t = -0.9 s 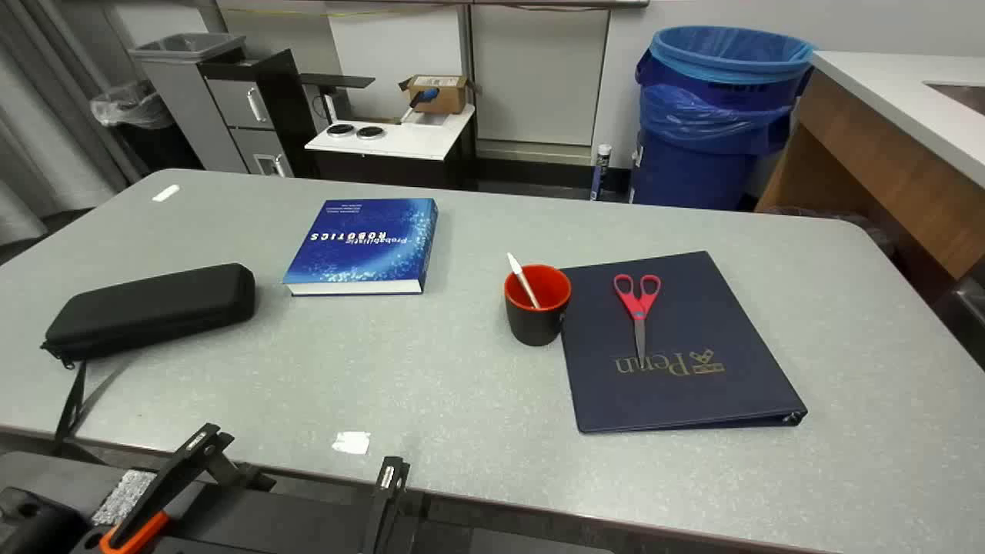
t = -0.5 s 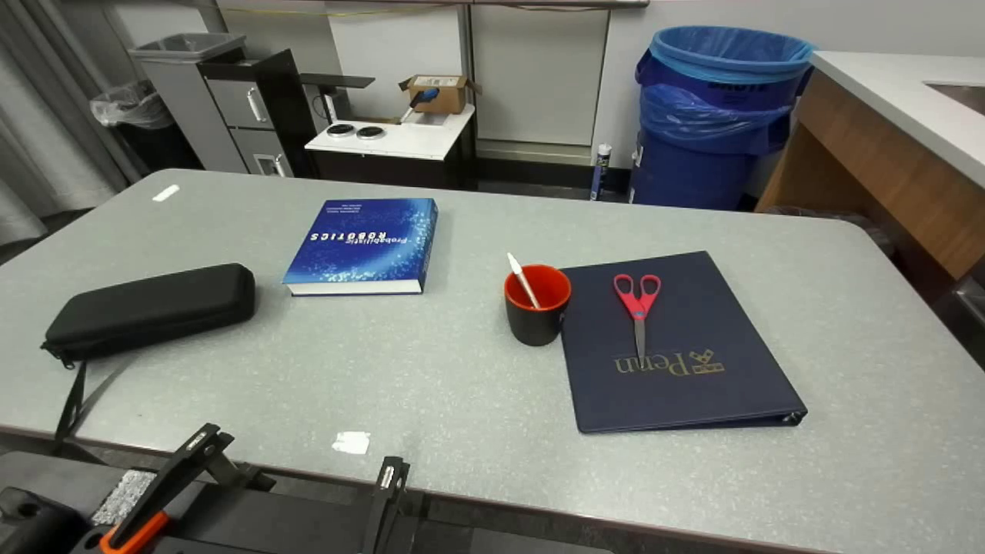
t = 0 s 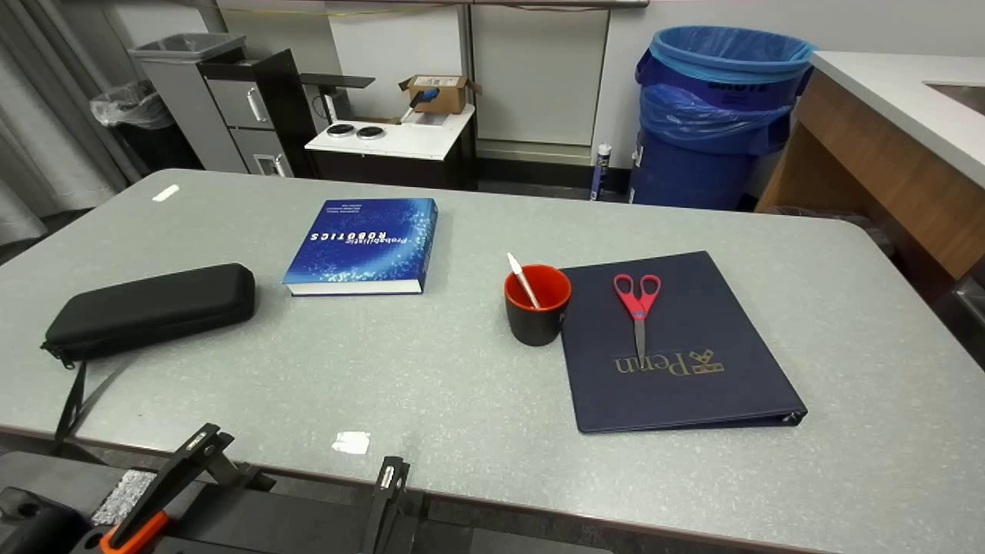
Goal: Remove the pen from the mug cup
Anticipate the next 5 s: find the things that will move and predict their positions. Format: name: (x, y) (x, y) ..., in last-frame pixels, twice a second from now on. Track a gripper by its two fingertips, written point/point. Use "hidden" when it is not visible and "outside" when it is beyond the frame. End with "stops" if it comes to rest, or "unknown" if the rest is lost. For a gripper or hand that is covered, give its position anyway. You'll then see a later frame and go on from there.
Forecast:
white pen: (529, 288) (529, 288) (529, 288) (529, 288) (529, 288) (529, 288) (529, 288) (530, 287) (529, 271) (502, 200) (472, 203)
black robot gripper: outside (271, 97)/(355, 102) (330, 157)/(408, 167) (385, 215)/(457, 229) (446, 240)/(502, 257) (483, 241)/(523, 261) (492, 249)/(519, 266) (509, 260)/(518, 266) (515, 242)/(523, 248) (487, 165)/(494, 170) (455, 174)/(463, 178)

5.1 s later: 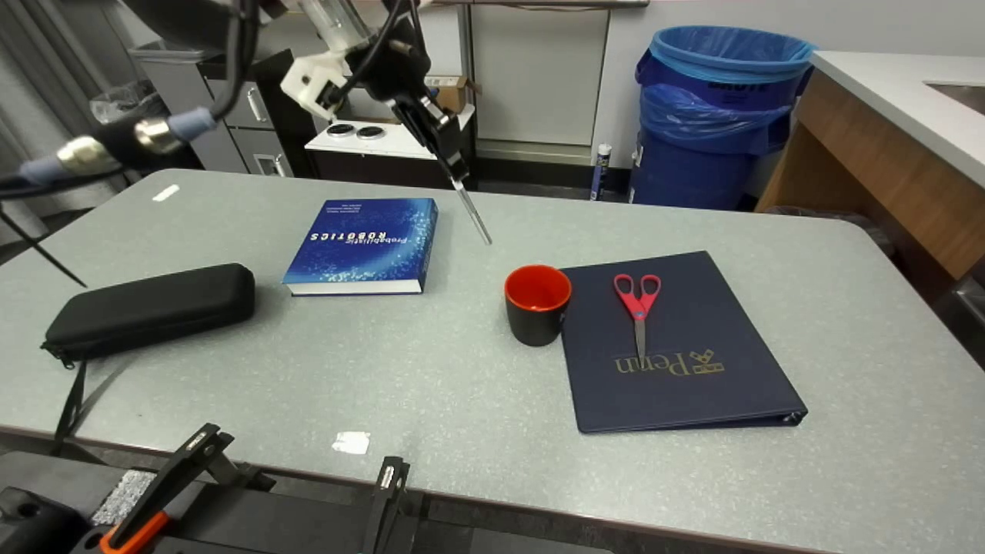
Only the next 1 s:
white pen: (468, 205) (497, 258) (492, 280)
black robot gripper: (451, 175)/(459, 180) (475, 230)/(481, 235) (463, 237)/(474, 245)

